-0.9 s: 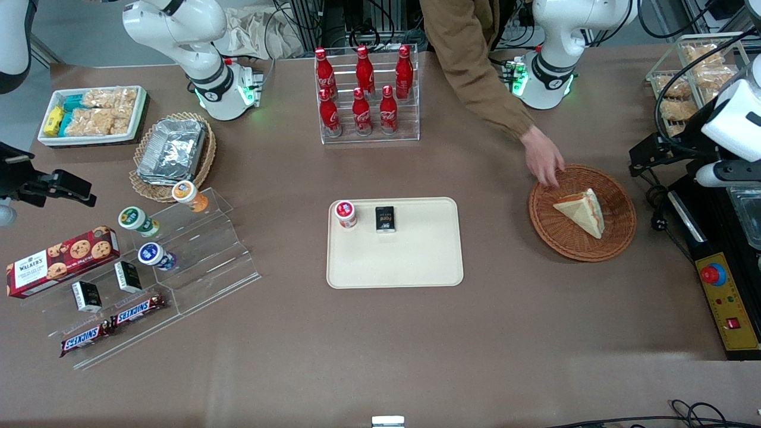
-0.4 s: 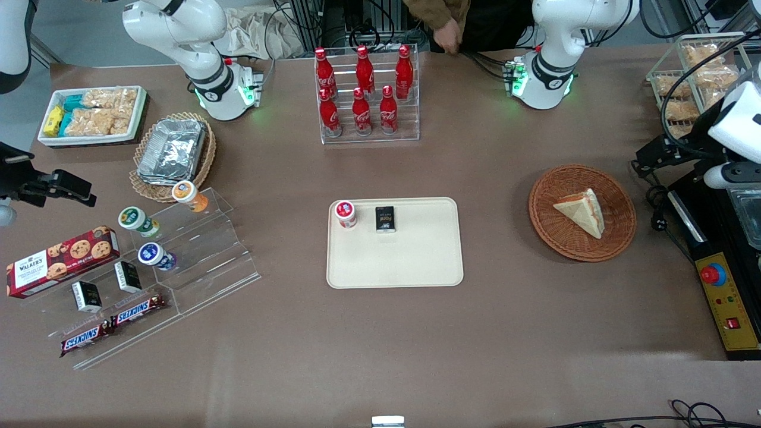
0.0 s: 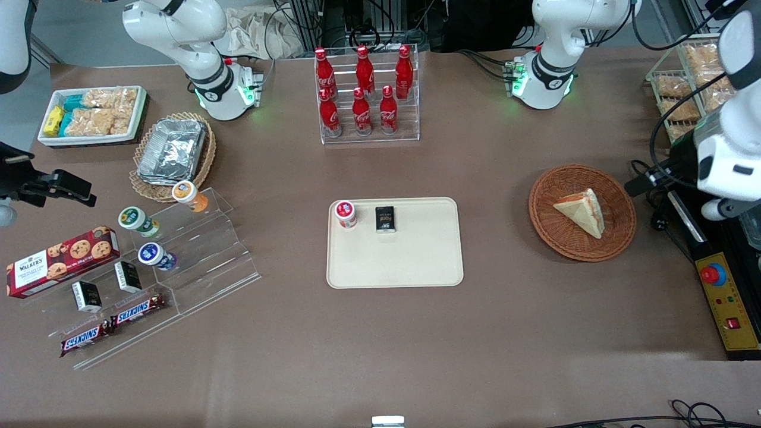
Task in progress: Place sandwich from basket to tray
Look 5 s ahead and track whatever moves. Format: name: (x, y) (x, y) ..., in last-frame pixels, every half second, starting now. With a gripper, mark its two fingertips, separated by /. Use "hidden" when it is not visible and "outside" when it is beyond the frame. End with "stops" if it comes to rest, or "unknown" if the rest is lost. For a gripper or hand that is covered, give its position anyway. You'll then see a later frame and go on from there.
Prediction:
triangular wrapped sandwich: (583, 212) (583, 212) (583, 212) (583, 212) (584, 214) (591, 216) (598, 198) (519, 202) (453, 231) (438, 246) (438, 246)
gripper: (629, 194)/(669, 173) (597, 213)/(619, 186) (585, 212)/(601, 186) (581, 209)/(595, 184) (578, 209)/(587, 193) (583, 209)/(588, 201) (602, 186)/(608, 181) (515, 176)/(524, 173) (440, 214)/(448, 213) (436, 232)/(443, 231) (428, 236)/(453, 233)

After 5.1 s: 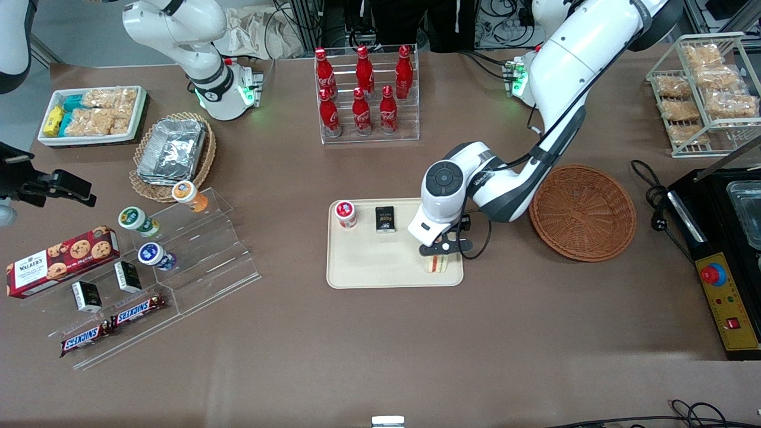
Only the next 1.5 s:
gripper: (426, 237)/(453, 234) (437, 249)/(471, 240) (521, 197)/(563, 186) (607, 167)/(657, 167)

